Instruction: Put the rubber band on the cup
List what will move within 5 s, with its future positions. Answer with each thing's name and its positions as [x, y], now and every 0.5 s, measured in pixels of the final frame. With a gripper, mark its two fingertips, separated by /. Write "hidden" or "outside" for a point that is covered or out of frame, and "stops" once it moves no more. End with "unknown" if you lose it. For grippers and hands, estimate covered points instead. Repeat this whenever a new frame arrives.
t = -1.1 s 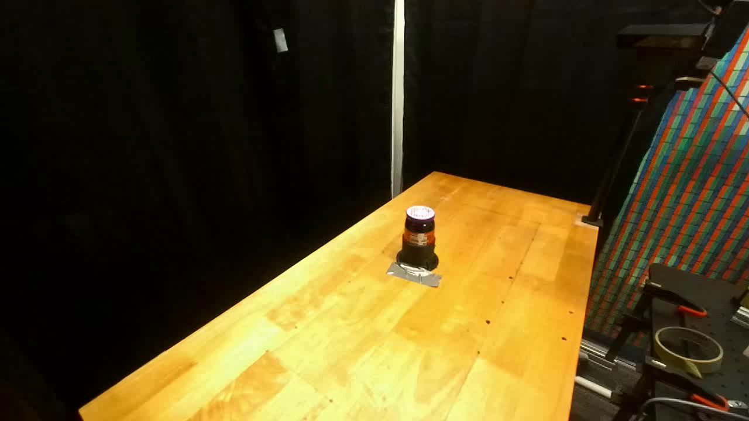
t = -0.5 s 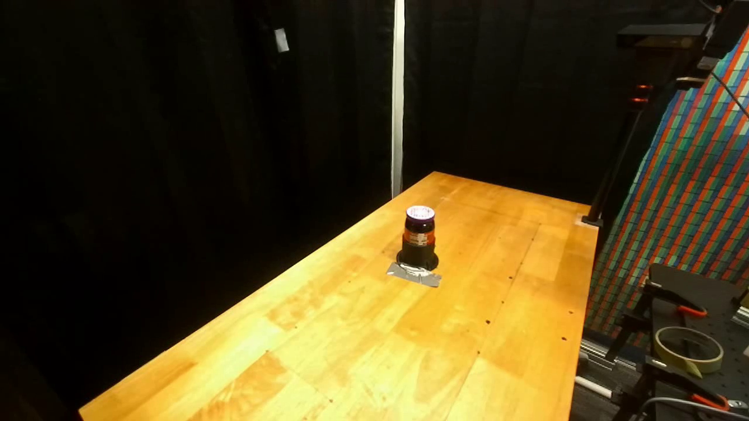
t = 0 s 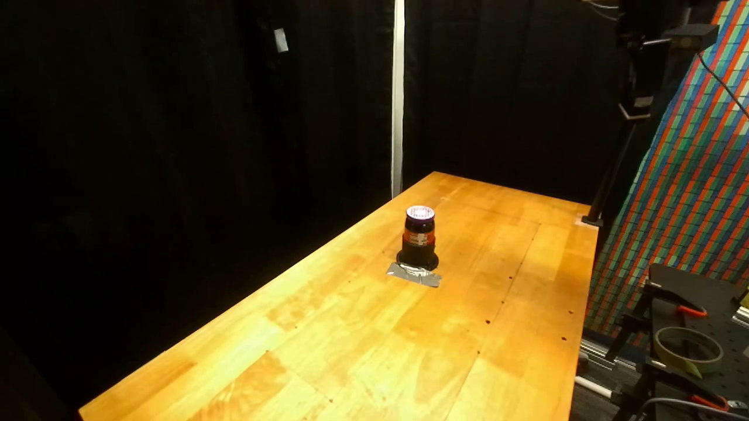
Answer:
thin dark rubber band: [634, 115] [551, 140] [468, 165] [414, 185] [415, 196] [417, 207] [424, 212] [431, 218] [429, 227] [425, 224] [422, 222]
gripper: [628, 111]/[638, 121] [528, 132]/[516, 148] [450, 150]/[431, 164] [421, 178]/[399, 189] [420, 200]/[398, 210] [425, 211]/[403, 222] [437, 214]/[415, 225] [452, 215]/[429, 225] [456, 232]/[434, 242] [443, 228]/[433, 232] [443, 226]/[442, 226]

